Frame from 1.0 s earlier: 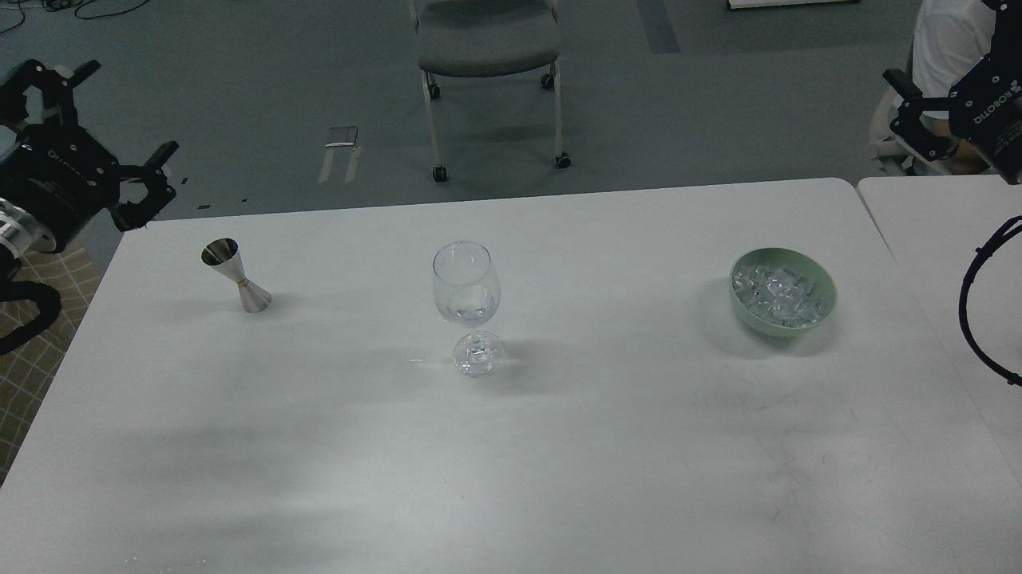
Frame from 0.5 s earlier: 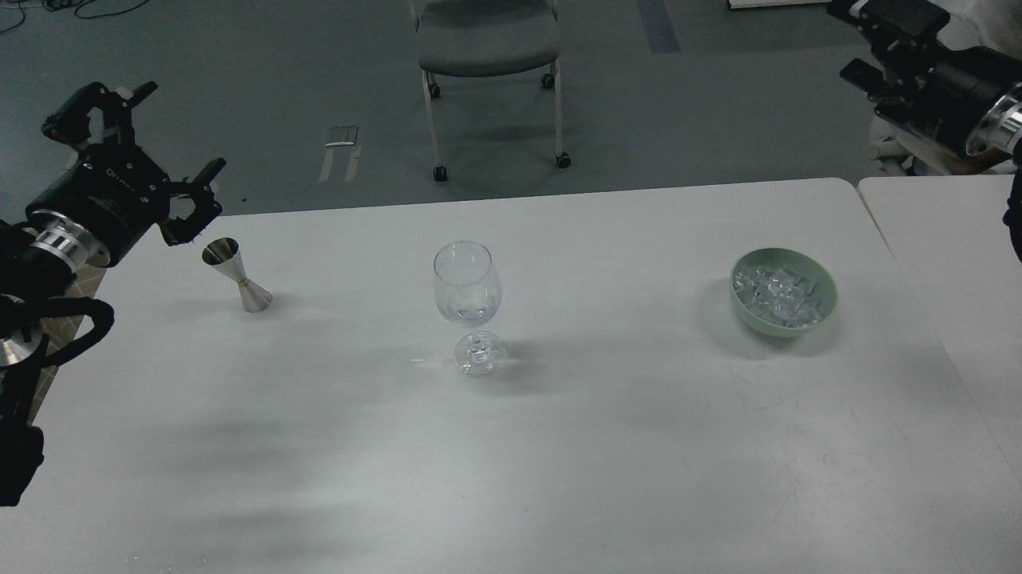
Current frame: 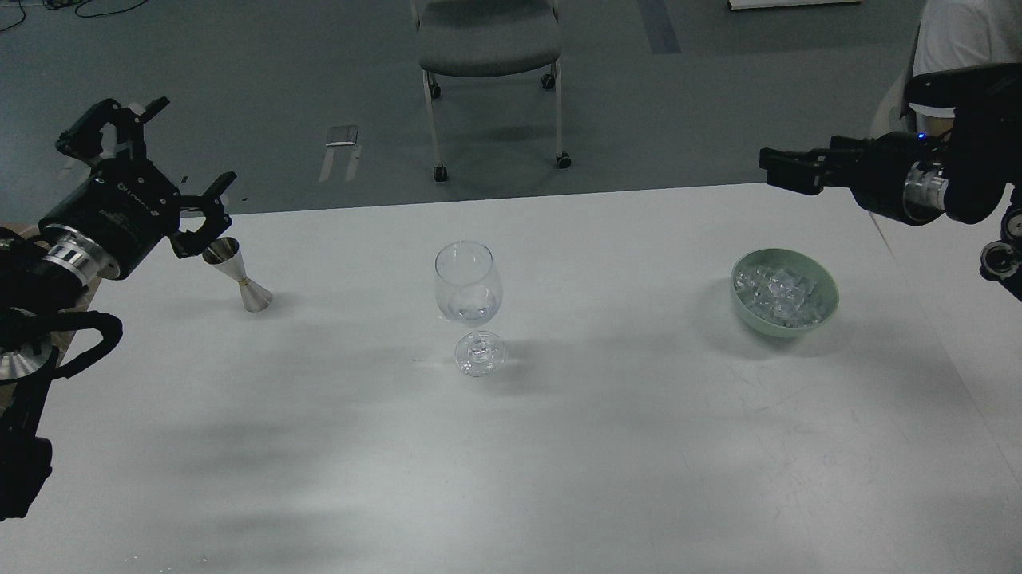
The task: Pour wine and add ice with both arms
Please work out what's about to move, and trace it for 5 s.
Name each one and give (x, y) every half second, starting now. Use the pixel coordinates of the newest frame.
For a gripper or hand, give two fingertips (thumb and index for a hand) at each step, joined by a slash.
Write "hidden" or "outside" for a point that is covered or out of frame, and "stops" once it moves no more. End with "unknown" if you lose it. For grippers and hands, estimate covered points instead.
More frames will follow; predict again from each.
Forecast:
clear ice cube: (782, 282) (782, 282) (782, 282) (782, 282) (783, 281) (787, 276) (790, 272) (752, 186) (587, 110) (477, 185) (461, 214)
right robot hand: (770, 179)/(762, 156) (774, 255)/(760, 237) (776, 281)/(761, 265) (777, 290)/(761, 277) (780, 291)/(762, 280) (786, 287)/(769, 278) (792, 283)/(776, 276) (755, 199)/(737, 192) (590, 123)/(571, 116) (481, 198)/(462, 191) (466, 227)/(445, 220)
robot's right gripper: (763, 158)/(827, 148) (761, 248)/(800, 238) (749, 271)/(794, 259) (763, 282)/(802, 268) (767, 287)/(790, 279) (775, 296)/(794, 289) (781, 293)/(790, 290) (770, 198)/(782, 194) (569, 121)/(581, 117) (465, 201)/(477, 195) (445, 229)/(459, 222)

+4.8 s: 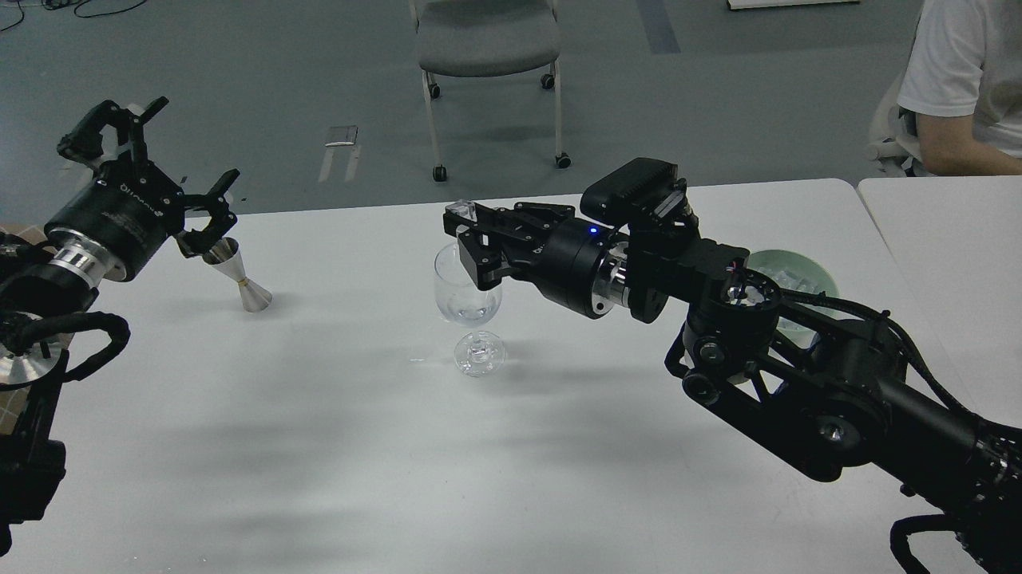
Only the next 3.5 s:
clear ice cube: (462, 210) (458, 222) (473, 304) stops
left robot hand: (235, 172)/(164, 100) (236, 173)/(166, 102) (238, 175)/(168, 104) (235, 174)/(164, 102) (227, 168)/(152, 97) (205, 141)/(124, 70) (189, 115)/(105, 46) (208, 120)/(128, 54)
right robot hand: (466, 223)/(445, 217) (464, 235)/(443, 228) (469, 217)/(439, 231) (495, 173)/(427, 196) outside outside outside (746, 8)/(784, 0)
robot's left gripper: (162, 102)/(229, 168) (163, 104)/(230, 169) (164, 105)/(231, 170) (162, 104)/(228, 169) (162, 104)/(230, 168) (130, 80)/(205, 143) (90, 47)/(171, 109) (130, 57)/(207, 114)
robot's right gripper: (447, 227)/(461, 220) (442, 240)/(456, 233) (436, 243)/(469, 226) (426, 211)/(489, 186) outside outside outside outside

